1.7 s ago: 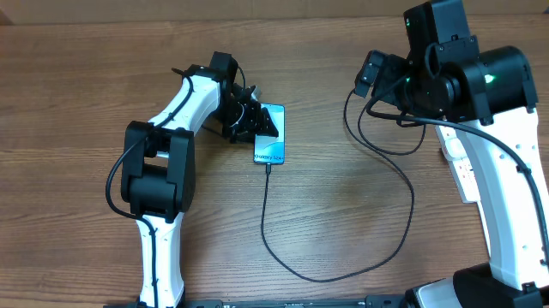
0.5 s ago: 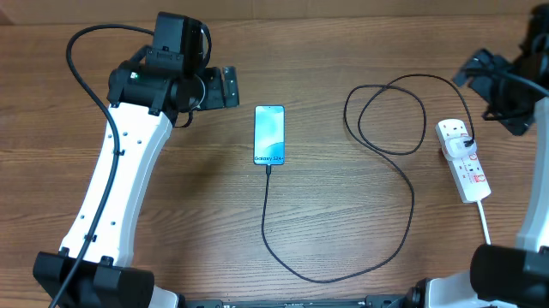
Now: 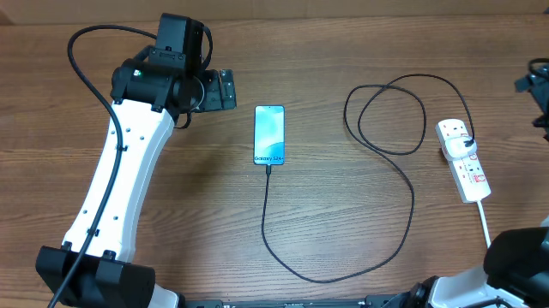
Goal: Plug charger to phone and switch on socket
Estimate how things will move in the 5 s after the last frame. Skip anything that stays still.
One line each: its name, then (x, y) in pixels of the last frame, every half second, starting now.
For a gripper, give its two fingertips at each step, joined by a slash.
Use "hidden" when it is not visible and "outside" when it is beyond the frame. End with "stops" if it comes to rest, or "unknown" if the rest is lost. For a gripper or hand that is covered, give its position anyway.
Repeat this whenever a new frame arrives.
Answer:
robot's right gripper: (525, 92)/outside (532, 116)/outside (530, 137)/(546, 181) (521, 140)/(535, 182) (504, 154)/(521, 194) (489, 147)/(513, 182) (485, 154)/(510, 189) (483, 156)/(508, 189) (479, 155)/(503, 189) stops

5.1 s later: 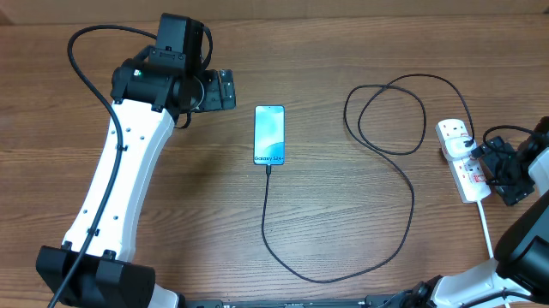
robot's right gripper: (478, 155)/(502, 189) (476, 156)/(501, 189) (475, 156)/(500, 189) (474, 157)/(500, 189) (470, 157)/(496, 189) (469, 158)/(497, 189) (472, 155)/(500, 187) (470, 157)/(498, 188) stops

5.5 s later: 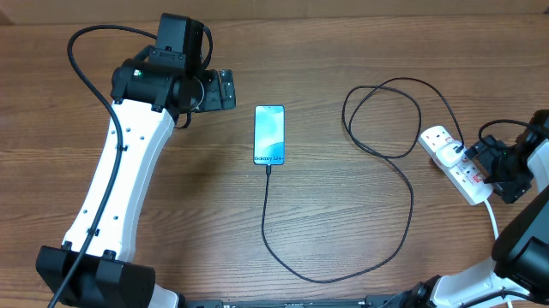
robot's right gripper: (471, 157)/(498, 188) (471, 157)/(498, 189) (469, 157)/(498, 189) (469, 158)/(498, 188) (468, 158)/(498, 188) (467, 159)/(497, 189) (467, 159)/(497, 188) (465, 160)/(495, 190) (458, 167)/(489, 196) (474, 153)/(506, 186) (476, 148)/(508, 183)

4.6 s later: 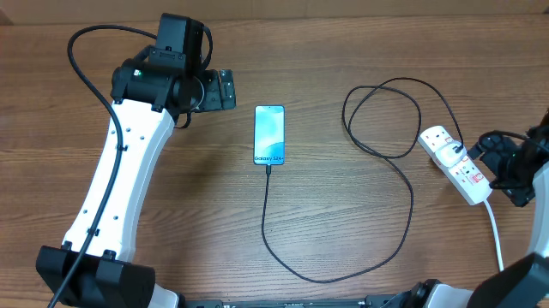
robot's right gripper: (474, 152)/(506, 186) (477, 152)/(510, 188) (473, 171)/(510, 208) (463, 171)/(501, 205) (444, 161)/(489, 185) (427, 159)/(475, 169) (406, 167)/(455, 163) (402, 167)/(451, 162) (406, 165)/(455, 161) (397, 171)/(441, 170) (397, 171)/(443, 170)

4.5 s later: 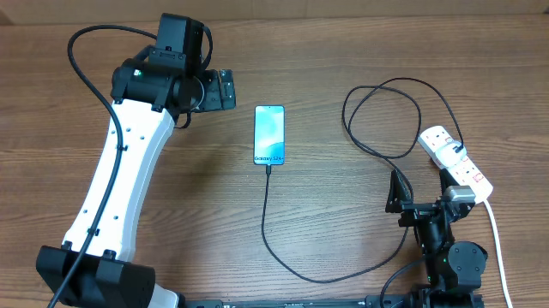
robot's left gripper: (180, 100)/(226, 93) (180, 100)/(226, 93) (180, 100)/(226, 93) (180, 100)/(226, 93) (180, 101)/(226, 95) (174, 110)/(221, 104) (174, 132)/(220, 134) (176, 171)/(217, 173) (176, 162)/(218, 170) (158, 162)/(204, 167) (144, 171)/(190, 170)

